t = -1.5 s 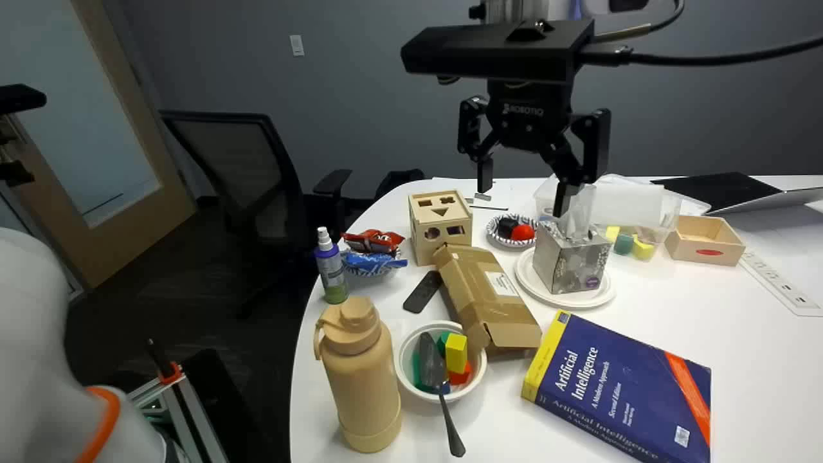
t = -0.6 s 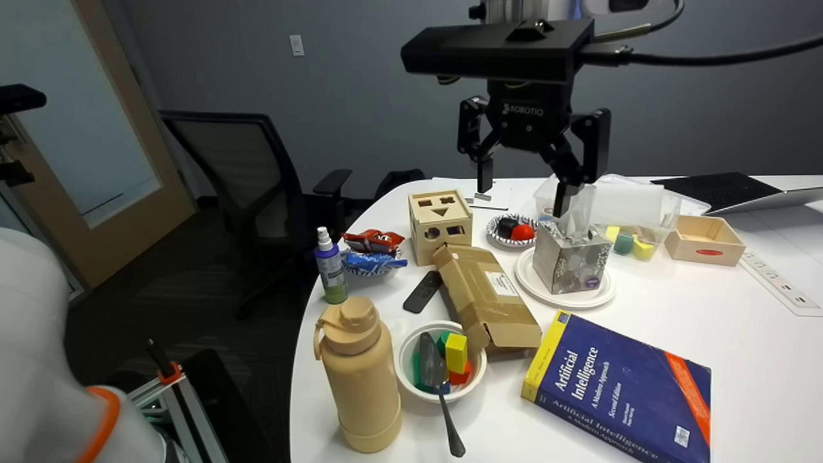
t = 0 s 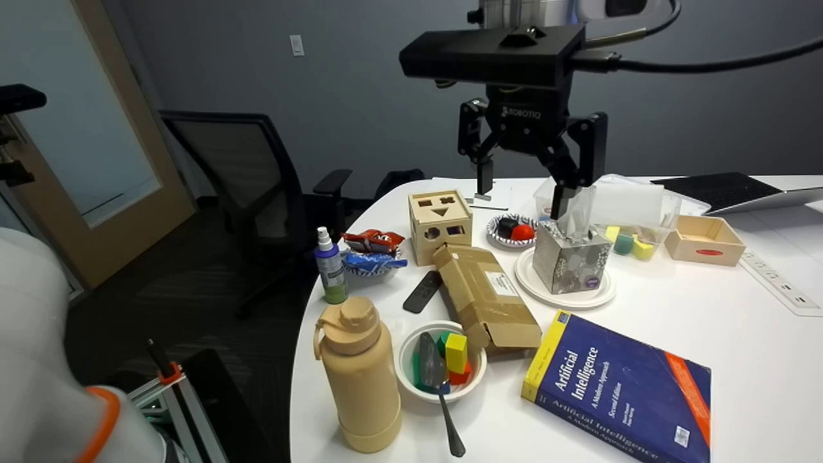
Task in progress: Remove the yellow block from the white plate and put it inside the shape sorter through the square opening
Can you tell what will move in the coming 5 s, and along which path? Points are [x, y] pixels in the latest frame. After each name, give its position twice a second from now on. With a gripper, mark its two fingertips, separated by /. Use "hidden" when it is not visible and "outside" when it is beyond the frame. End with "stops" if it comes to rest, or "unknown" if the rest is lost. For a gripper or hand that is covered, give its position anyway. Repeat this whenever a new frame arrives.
yellow block: [457, 352] [457, 352] [457, 352] [457, 352] [457, 352] [457, 352] [457, 352] [457, 352] [457, 352] [459, 355] [459, 327]
gripper: [559, 216]/[489, 195] [534, 262]/[491, 230] [494, 314]/[480, 277] [446, 334]/[453, 299] [435, 333]/[447, 298] [440, 350]/[454, 314] [438, 363]/[452, 326] [438, 369]/[451, 332] [443, 364]/[455, 333] [456, 361]/[461, 347] [464, 348]/[467, 335]

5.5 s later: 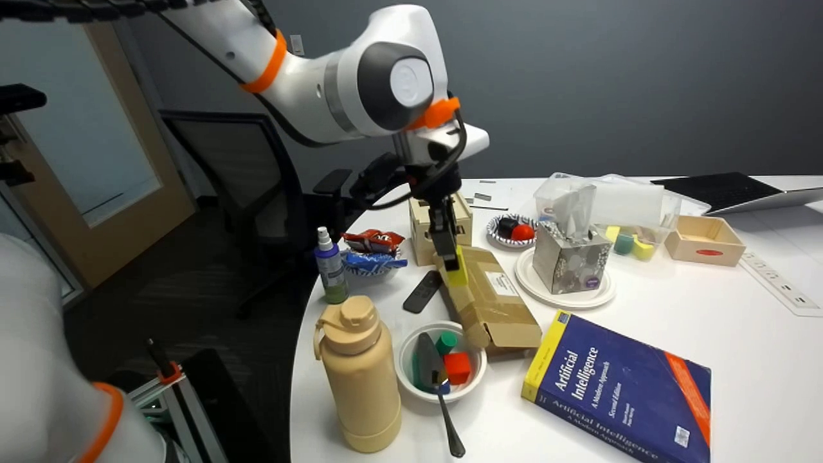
yellow block: [455, 268] [411, 224] [399, 206] [399, 198] [402, 193] [407, 192] [413, 189] [423, 191] [428, 193] stops
gripper: [454, 269]/[454, 259] [409, 223]/[407, 217] [400, 206]/[397, 201] [400, 198]/[397, 194] [405, 192]/[402, 188] [409, 192]/[406, 188] [414, 188]/[412, 184] [424, 190]/[421, 186] stops

